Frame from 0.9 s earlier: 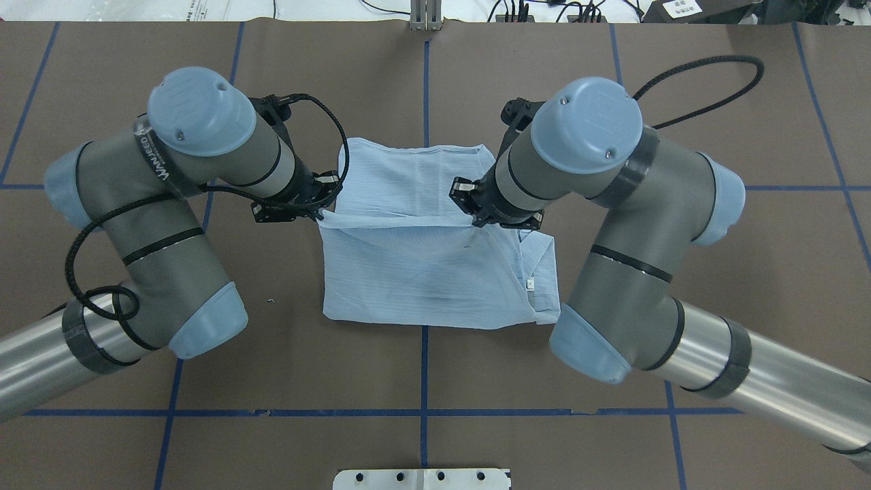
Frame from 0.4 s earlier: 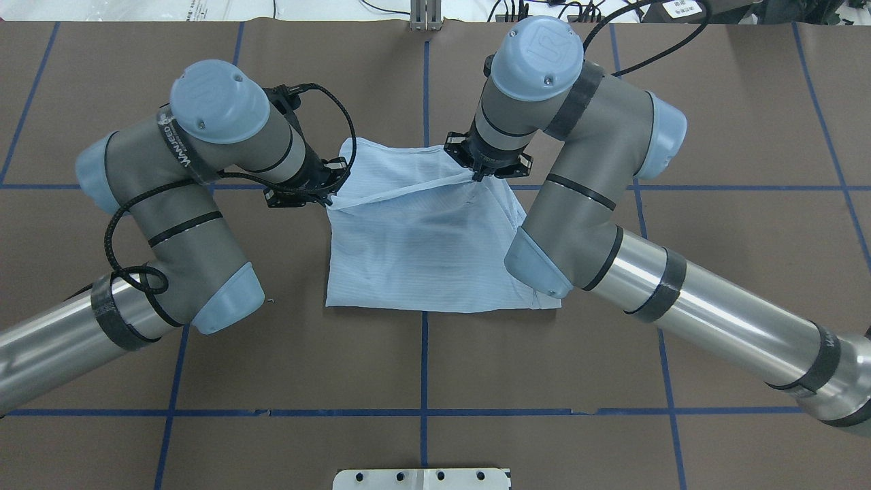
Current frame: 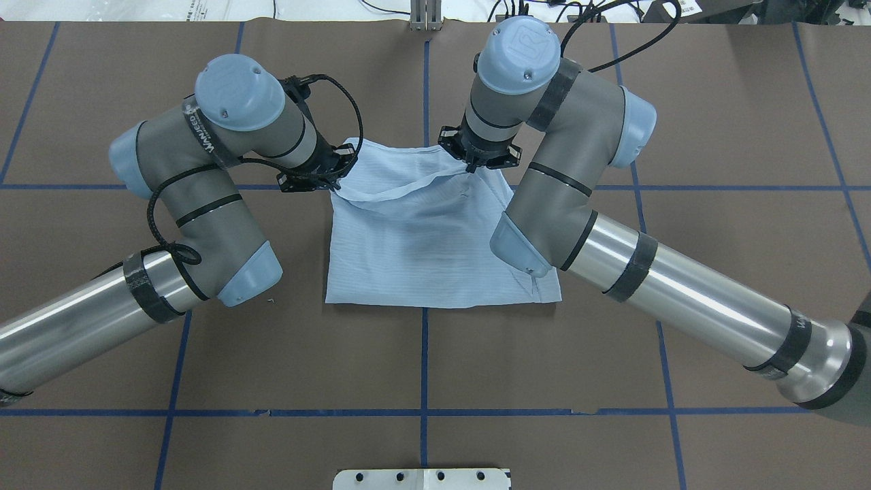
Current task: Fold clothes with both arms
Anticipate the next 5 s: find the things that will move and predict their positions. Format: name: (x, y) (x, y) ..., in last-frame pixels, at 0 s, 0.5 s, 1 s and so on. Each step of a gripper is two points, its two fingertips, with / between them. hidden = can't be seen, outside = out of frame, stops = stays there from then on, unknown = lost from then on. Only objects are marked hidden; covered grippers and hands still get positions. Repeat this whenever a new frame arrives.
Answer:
robot's left gripper: (335, 186)/(336, 186) (335, 174)/(335, 174) (321, 174)/(341, 164) (269, 149)/(316, 133) (133, 140)/(186, 140) outside outside outside outside outside outside
robot's right gripper: (471, 167)/(471, 167) (468, 166)/(468, 166) (463, 156)/(487, 162) (488, 120)/(537, 128) (632, 100)/(681, 96) (801, 125)/(845, 109) (855, 154)/outside outside outside outside outside

